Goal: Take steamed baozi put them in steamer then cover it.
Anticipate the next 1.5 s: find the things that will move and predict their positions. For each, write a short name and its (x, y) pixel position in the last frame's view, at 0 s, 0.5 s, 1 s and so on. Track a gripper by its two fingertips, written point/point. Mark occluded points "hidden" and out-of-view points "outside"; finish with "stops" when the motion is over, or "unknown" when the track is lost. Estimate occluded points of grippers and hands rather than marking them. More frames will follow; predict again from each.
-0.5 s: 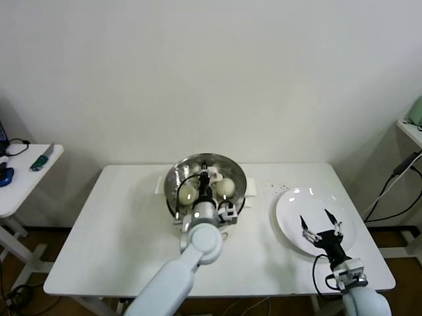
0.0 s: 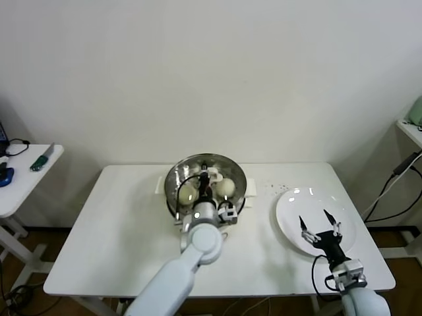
robot's left gripper: (205, 162)/(205, 163) (200, 157)/(202, 169) (188, 161)/(195, 181) (127, 182)/(152, 195)
robot's right gripper: (325, 209)/(300, 215) (324, 210)/(299, 215) (323, 210)/(298, 216) (317, 210)/(292, 217)

